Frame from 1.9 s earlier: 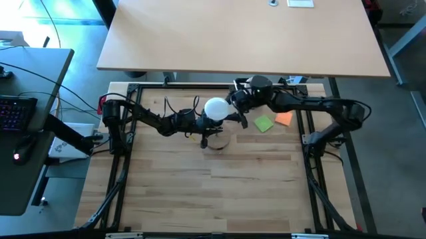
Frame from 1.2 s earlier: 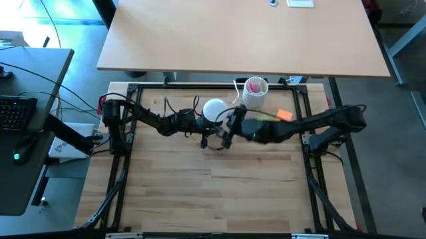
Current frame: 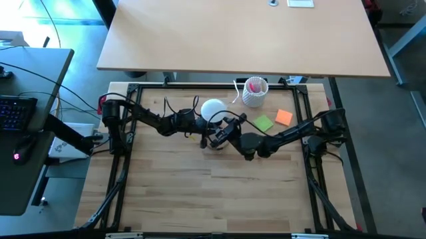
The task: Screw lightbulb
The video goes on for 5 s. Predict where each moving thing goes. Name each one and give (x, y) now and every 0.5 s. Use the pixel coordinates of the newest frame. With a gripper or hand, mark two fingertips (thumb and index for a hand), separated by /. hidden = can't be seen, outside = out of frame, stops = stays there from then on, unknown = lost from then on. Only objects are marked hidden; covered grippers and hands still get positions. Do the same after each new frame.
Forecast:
robot's right gripper: (211, 118)/(217, 113) (213, 119)/(217, 113) (215, 121)/(214, 115) (222, 122)/(219, 116) (219, 124)/(216, 113) (221, 120)/(222, 108) (215, 123)/(221, 113) (213, 120)/(220, 113) (212, 119)/(217, 113) stops

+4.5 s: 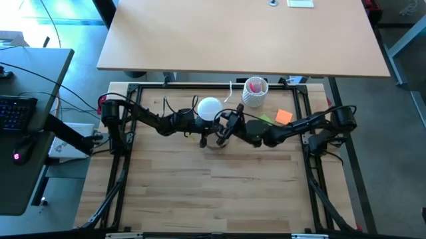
white lightbulb: (210, 110) (209, 108) (213, 106) (222, 103) (232, 110) (240, 124) (248, 137) (250, 144) (249, 146) (248, 150) (247, 160)
robot's left gripper: (221, 131)/(221, 132) (221, 132)/(221, 133) (221, 132)/(221, 133) (221, 132)/(221, 133) (221, 132)/(221, 133) (221, 131)/(221, 132) (221, 130)/(221, 131) (221, 129)/(221, 131) (220, 128)/(220, 134) (215, 126)/(215, 132) (211, 123)/(211, 130)
robot's right gripper: (210, 117)/(213, 112) (212, 117)/(212, 112) (215, 115)/(214, 109) (218, 109)/(217, 103) (231, 122)/(231, 115) (237, 149)/(238, 143) (248, 149)/(250, 146) (253, 153)/(255, 150) (253, 154)/(256, 149) (250, 154)/(253, 148) (241, 143)/(244, 135)

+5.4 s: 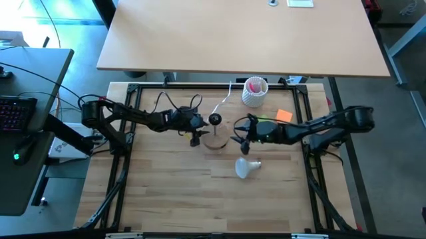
white lightbulb: (246, 167) (248, 173) (253, 180) (267, 185) (281, 180) (287, 173) (289, 163) (287, 154) (282, 147) (276, 144) (274, 143)
robot's left gripper: (209, 125)/(209, 132) (201, 128)/(202, 134) (189, 123)/(190, 129) (183, 118)/(183, 124) (169, 114)/(170, 118) (168, 119)/(168, 121) (169, 126)/(169, 126) (169, 127)/(169, 127) (169, 127)/(169, 128) stops
robot's right gripper: (231, 137)/(234, 129) (226, 143)/(229, 135) (236, 124)/(236, 119) (260, 133)/(259, 128) (268, 136)/(267, 131) (266, 132)/(266, 127) (265, 129)/(265, 125) (264, 130)/(265, 126) (265, 134)/(265, 130) (270, 149)/(269, 145) (270, 150)/(268, 145)

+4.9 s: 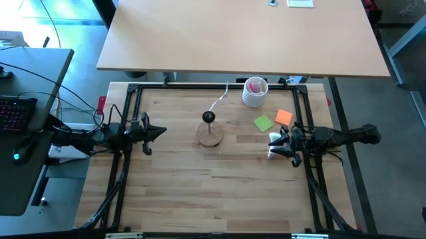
white lightbulb: (274, 143) (274, 143) (277, 144) (279, 146) (283, 150) (287, 159) (287, 167) (286, 175) (280, 181) (268, 183) (258, 182)
human hand: outside outside outside outside outside outside outside outside outside (8, 204)/(1, 185) (22, 175)/(12, 156)
robot's left gripper: (166, 129)/(166, 129) (166, 129)/(166, 129) (166, 129)/(166, 129) (167, 141)/(167, 141) (168, 135)/(168, 135) (168, 134)/(168, 134) (168, 137)/(168, 137) stops
robot's right gripper: (270, 150)/(268, 145) (269, 150)/(268, 144) (269, 150)/(268, 144) (269, 150)/(268, 144) (269, 150)/(268, 144) (270, 148)/(269, 142) (263, 144)/(263, 140) stops

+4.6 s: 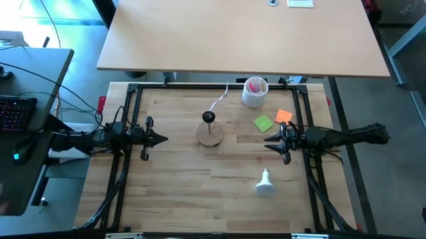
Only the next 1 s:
white lightbulb: (265, 184) (256, 181) (252, 179)
human hand: (8, 204)/(1, 185) (25, 168)/(15, 149) (33, 154)/(21, 135)

